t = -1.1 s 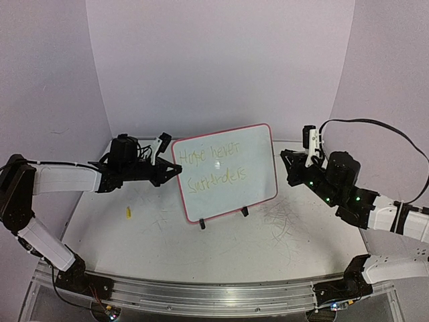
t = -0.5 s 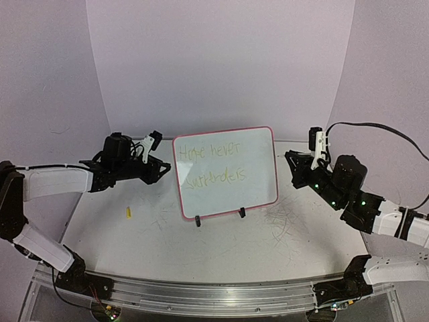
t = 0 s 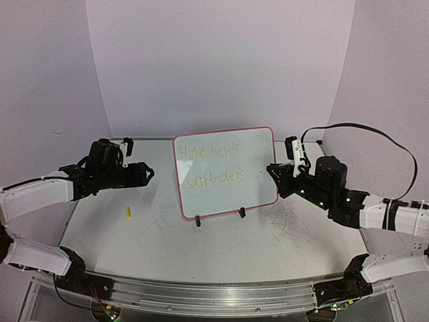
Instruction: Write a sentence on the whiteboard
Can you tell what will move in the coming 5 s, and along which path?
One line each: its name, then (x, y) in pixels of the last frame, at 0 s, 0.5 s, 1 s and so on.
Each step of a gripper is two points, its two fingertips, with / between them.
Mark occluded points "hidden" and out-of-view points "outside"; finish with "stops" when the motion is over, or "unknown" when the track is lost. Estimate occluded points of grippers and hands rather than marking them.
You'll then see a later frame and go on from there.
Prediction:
yellow marker cap: (128, 213) (127, 213) (125, 213) (142, 206) (187, 190) (202, 198) (204, 199) (204, 199) hidden (189, 190) (139, 187)
white marker pen: (275, 167) (268, 169) (268, 168) (261, 162) (240, 154) (226, 174) (223, 179) (219, 181) hidden (202, 172) (137, 168)
robot's left gripper: (135, 176)/(152, 174) (115, 211)/(130, 207) (121, 216)/(125, 215) (128, 198)/(131, 198) (187, 191)/(189, 193) (199, 200)/(200, 203) (200, 200)/(202, 203) (200, 199)/(201, 202) (191, 193)/(192, 196) (187, 191)/(189, 193) (127, 194)/(129, 193)
robot's right gripper: (268, 167)/(270, 167) (261, 169)/(262, 168) (261, 169)/(263, 168) (262, 158)/(263, 157) (229, 158)/(230, 157) (218, 179)/(218, 178) (215, 185)/(215, 184) (208, 190)/(209, 189) (195, 188)/(196, 187) (219, 168)/(226, 167) (271, 119)/(287, 118)

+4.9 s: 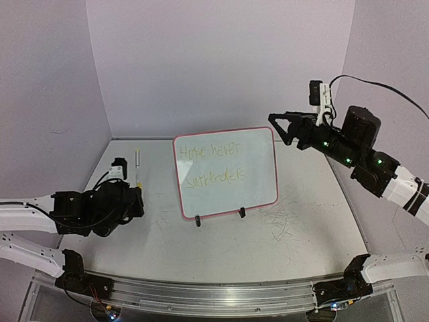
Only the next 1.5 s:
yellow marker cap: (139, 187) hidden (136, 226) (135, 225)
white marker pen: (137, 168) hidden hidden (137, 212)
robot's left gripper: (136, 192)/(138, 192) (134, 220)/(136, 219) (132, 222)/(145, 222) (112, 118)/(137, 110)
robot's right gripper: (270, 117)/(286, 116) (283, 122)/(302, 121) (291, 122)/(312, 122) (336, 89)/(361, 96)

